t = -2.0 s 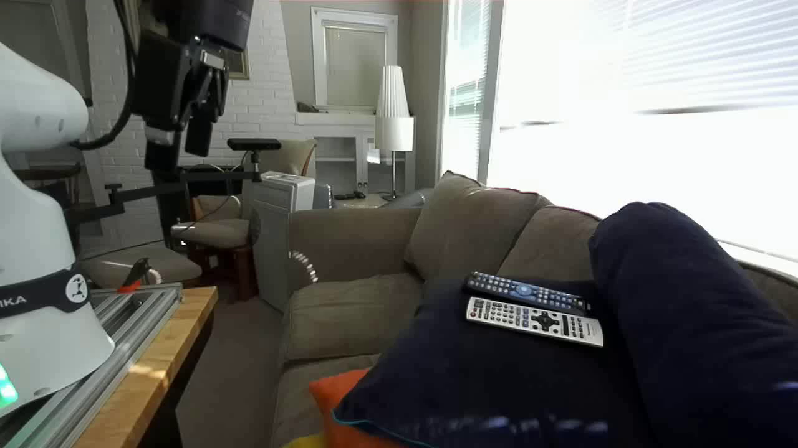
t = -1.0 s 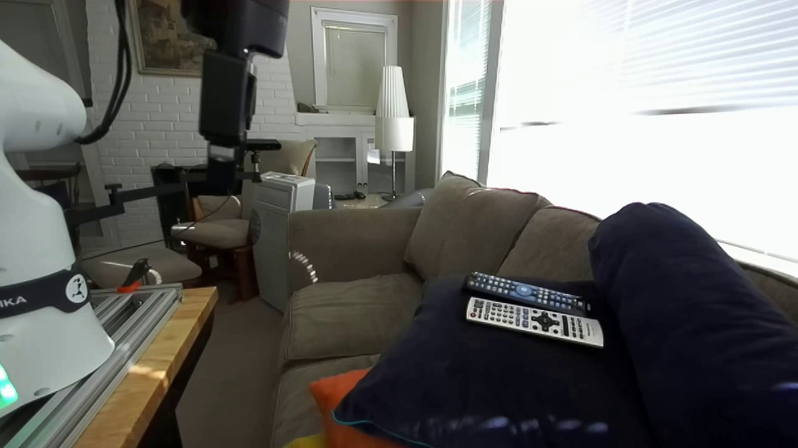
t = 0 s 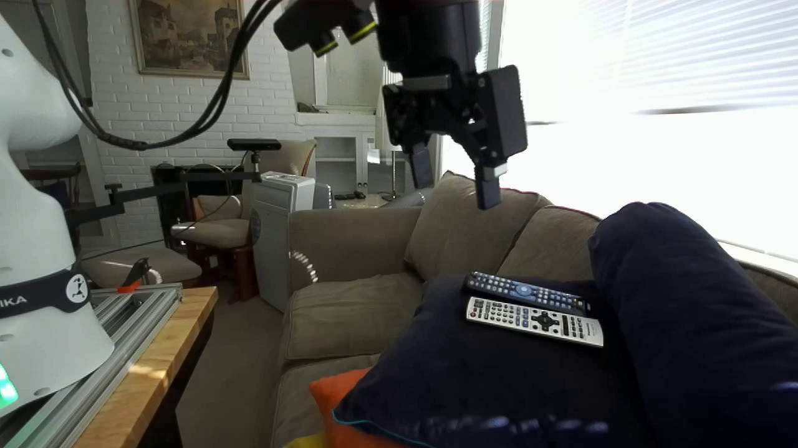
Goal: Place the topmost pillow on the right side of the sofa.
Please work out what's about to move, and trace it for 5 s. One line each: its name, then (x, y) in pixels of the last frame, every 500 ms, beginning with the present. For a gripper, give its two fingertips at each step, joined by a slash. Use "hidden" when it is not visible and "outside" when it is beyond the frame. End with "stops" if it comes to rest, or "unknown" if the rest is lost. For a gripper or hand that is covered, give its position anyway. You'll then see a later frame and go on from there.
navy blue pillow: (703, 336) (703, 336) (703, 336) (703, 336) (703, 336) (703, 336) (703, 336) (703, 336) (703, 338) (705, 346) (710, 350)
gripper: (483, 206)/(424, 188) (491, 212)/(430, 193) (531, 215)/(456, 204) (581, 238)/(489, 232) (657, 265)/(555, 262) (717, 299)/(611, 298) (735, 314)/(628, 313) (721, 307)/(621, 307) (734, 315)/(640, 321) (750, 351)/(659, 358) (746, 361)/(696, 365)

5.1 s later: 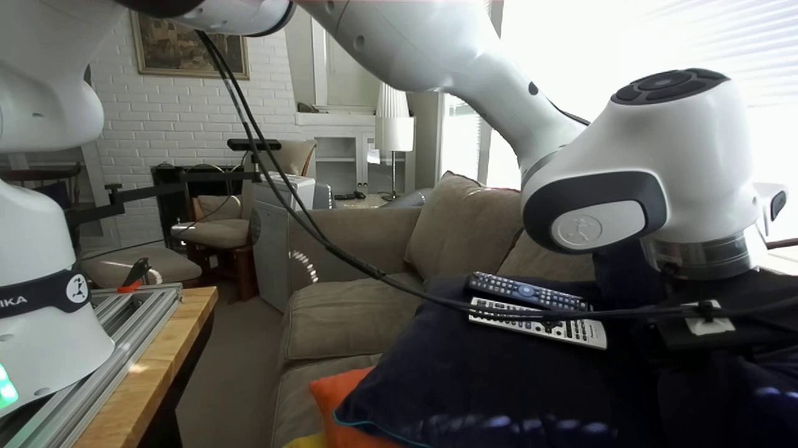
navy blue pillow: (712, 351) (721, 337) (733, 321) (735, 336) (733, 363) (710, 375) (695, 379) (693, 383) (693, 387) (692, 393) (692, 396)
gripper: (742, 362)/(703, 365) (766, 337)/(758, 338) outside outside outside outside outside outside outside outside outside

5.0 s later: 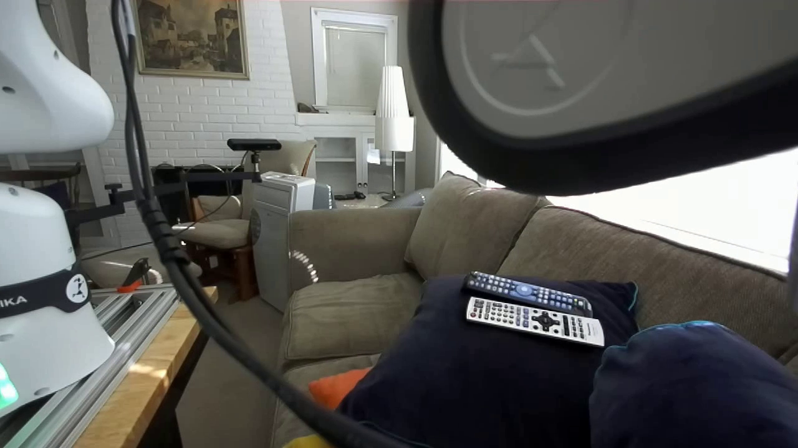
gripper: outside outside outside outside outside outside/(693, 437) outside/(645, 437) outside outside outside outside

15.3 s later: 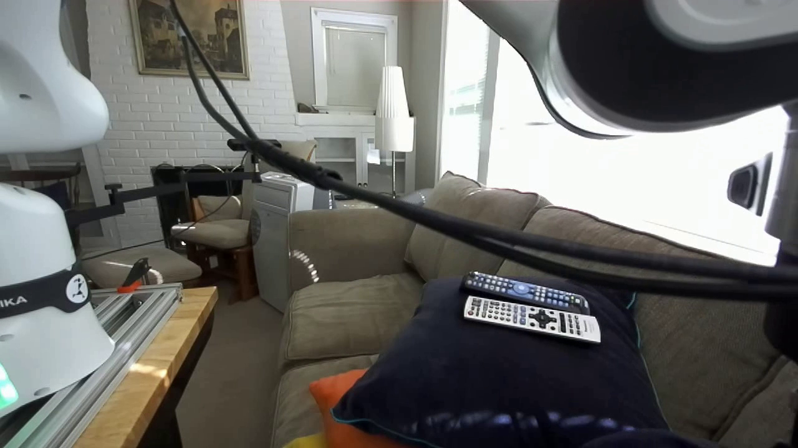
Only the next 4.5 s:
navy blue pillow: (643, 443) (645, 434) (669, 433) (681, 439) hidden hidden hidden hidden hidden hidden
gripper: outside outside outside outside outside outside outside outside outside outside/(754, 399)

